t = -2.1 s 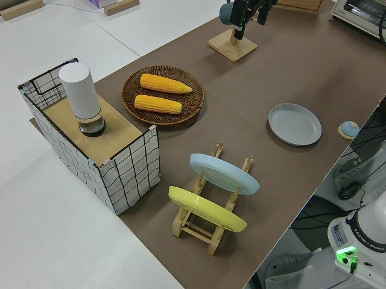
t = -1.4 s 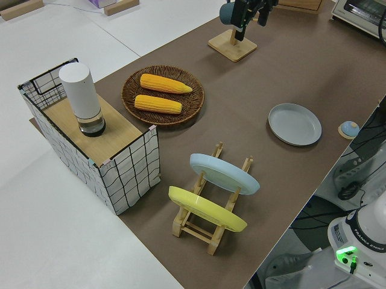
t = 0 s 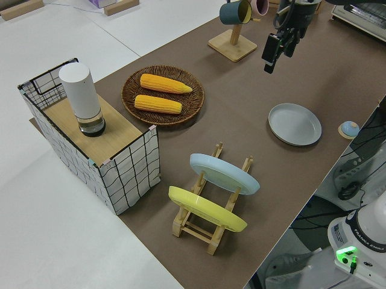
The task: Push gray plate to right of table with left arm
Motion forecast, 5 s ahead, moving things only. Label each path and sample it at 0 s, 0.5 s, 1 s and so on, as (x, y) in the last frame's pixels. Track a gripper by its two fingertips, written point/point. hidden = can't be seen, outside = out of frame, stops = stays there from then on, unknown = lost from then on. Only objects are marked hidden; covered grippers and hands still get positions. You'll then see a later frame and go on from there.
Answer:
robot's left gripper: (288, 57)/(270, 71) (298, 73)/(281, 89) (301, 92)/(285, 107) (302, 105)/(287, 120) (299, 112)/(284, 126) (296, 118)/(281, 132) (293, 123)/(279, 136) (288, 130)/(274, 143) (283, 134)/(276, 140) (279, 135)/(279, 136) (280, 135)/(279, 136)

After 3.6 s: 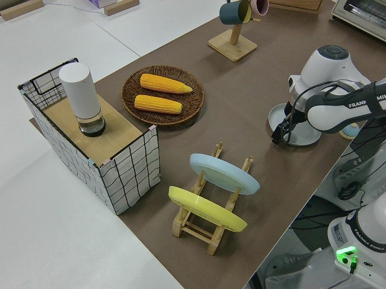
gray plate: (295, 124) (295, 123) (296, 123) (296, 122) (298, 114) (303, 107) (310, 101) (319, 94) (326, 87) (331, 79) (336, 73)
robot's left gripper: (288, 130)/(275, 143) (281, 135)/(277, 139) (279, 135)/(279, 136) (280, 135)/(280, 135) (284, 128)/(284, 128) (286, 124)/(286, 125) (298, 115)/(298, 115) (308, 108)/(308, 108) (317, 101)/(317, 102) (324, 94)/(324, 94) (331, 86)/(331, 87)

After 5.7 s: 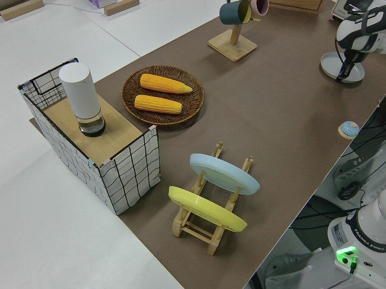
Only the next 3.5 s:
robot's left gripper: (337, 82)/(337, 82) (337, 80)/(335, 85) (338, 75)/(334, 88) (333, 74)/(328, 86) (325, 65)/(318, 76) (311, 57)/(301, 69) (284, 58)/(271, 71) (268, 52)/(250, 66)

